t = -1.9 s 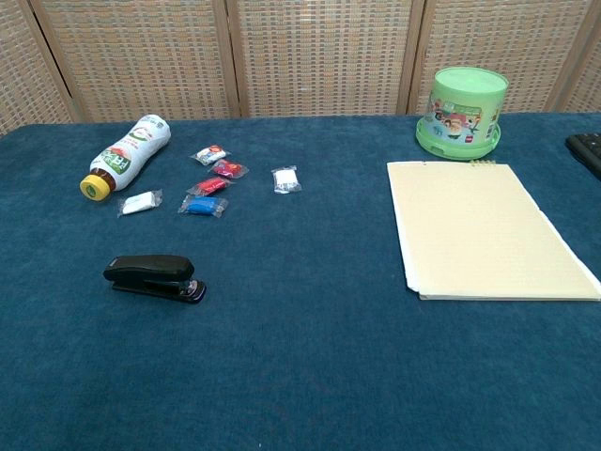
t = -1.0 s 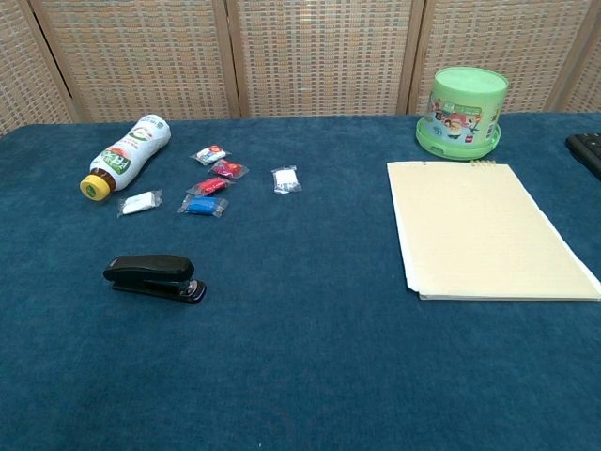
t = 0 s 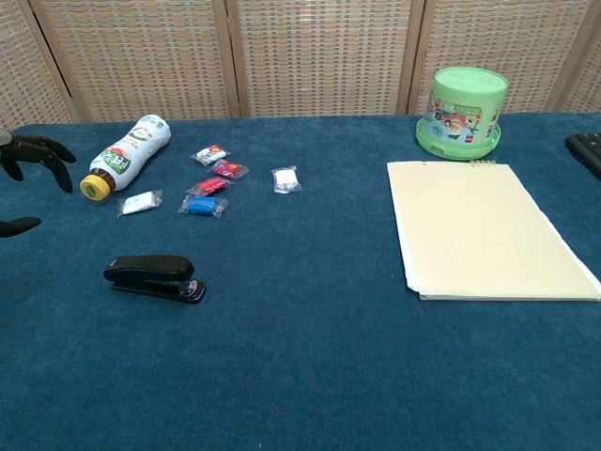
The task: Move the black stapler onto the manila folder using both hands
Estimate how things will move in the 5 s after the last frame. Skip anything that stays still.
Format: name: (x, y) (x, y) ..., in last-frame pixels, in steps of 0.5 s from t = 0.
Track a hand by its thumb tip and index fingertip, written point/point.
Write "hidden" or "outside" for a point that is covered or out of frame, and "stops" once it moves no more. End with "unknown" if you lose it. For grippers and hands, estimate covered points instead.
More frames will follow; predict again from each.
black stapler: (155, 277) (155, 277) (155, 277) (161, 267) (217, 219) (291, 198) (340, 226) (337, 232) stops
left robot hand: (39, 221)/(69, 191) (93, 260)/(123, 219) (124, 279)/(150, 242) (149, 273)/(161, 249) (209, 226)/(213, 205) (289, 205)/(290, 185) (337, 230)/(340, 210) (321, 243)/(359, 173) (230, 180)/(263, 96) (54, 163)/(74, 56) outside

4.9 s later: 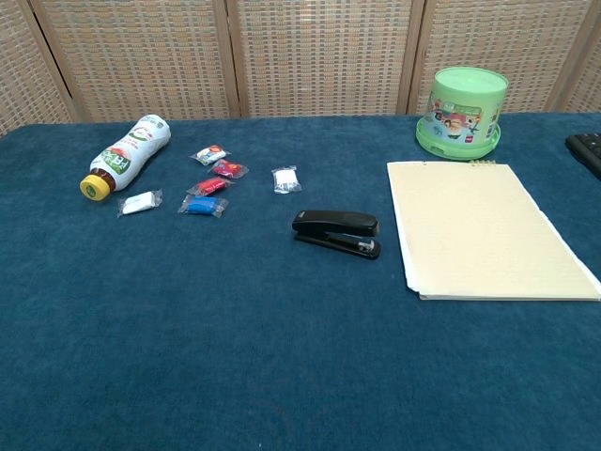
black stapler: (337, 232) (337, 232) (337, 232) (337, 232) (337, 232) (332, 230) (333, 222) (386, 201) (429, 211) (447, 214) (449, 224)
right robot hand: outside (504, 214)/(466, 125) (381, 246)/(353, 171) (340, 256)/(319, 192) (343, 251)/(328, 200) (336, 246)/(328, 208) (338, 235)/(335, 208) (390, 212)/(386, 186) (432, 221)/(430, 196) (449, 224)/(449, 199) (456, 235)/(451, 195)

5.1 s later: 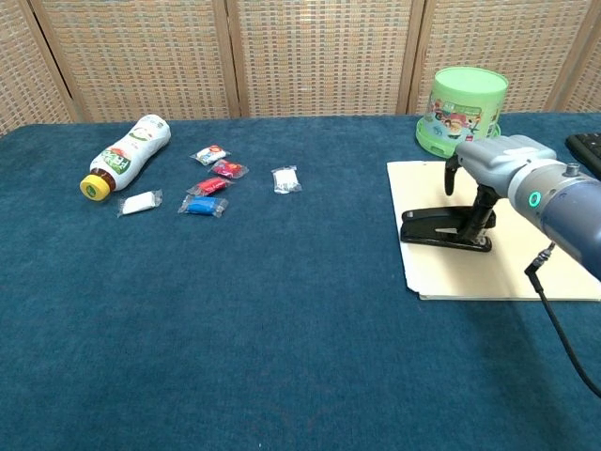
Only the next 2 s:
right robot hand: (456, 239)/(449, 194) (482, 220)/(461, 145) (545, 219)/(510, 109) outside outside

